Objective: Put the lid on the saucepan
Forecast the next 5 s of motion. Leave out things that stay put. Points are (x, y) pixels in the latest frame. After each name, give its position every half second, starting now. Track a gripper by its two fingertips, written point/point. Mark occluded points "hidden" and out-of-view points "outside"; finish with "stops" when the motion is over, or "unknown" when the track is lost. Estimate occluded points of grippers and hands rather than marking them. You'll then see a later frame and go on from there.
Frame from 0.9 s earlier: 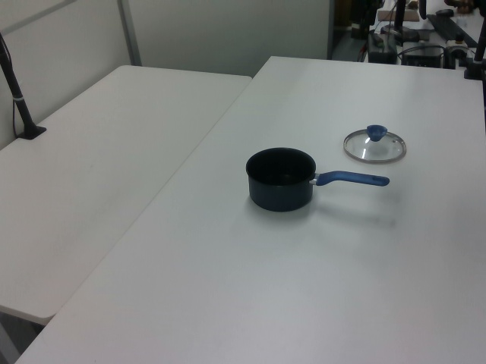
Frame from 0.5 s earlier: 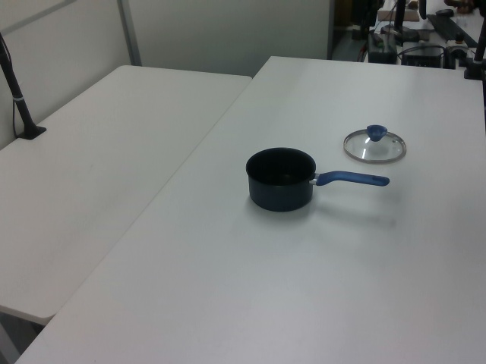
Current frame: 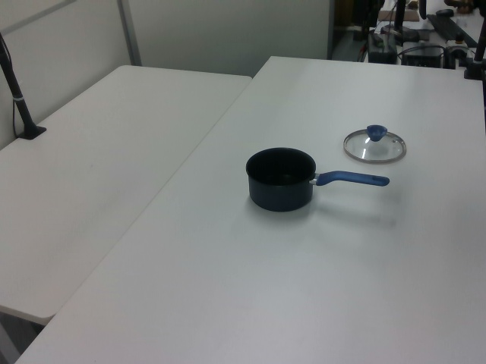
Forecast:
glass lid with blue knob: (375, 145) (375, 145) (375, 145) (375, 145) (373, 146) (364, 122) (327, 98) (291, 144) (278, 161) (280, 164) (281, 165)
gripper: (371, 27)/(358, 40) (379, 40)/(379, 54) (387, 84)/(385, 101) (384, 123)/(377, 139) (376, 133)/(370, 144) (369, 113)/(362, 122) (331, 87)/(320, 95) (292, 135)/(276, 142) (287, 150)/(271, 158) (289, 151)/(270, 162) (298, 130)/(272, 143)

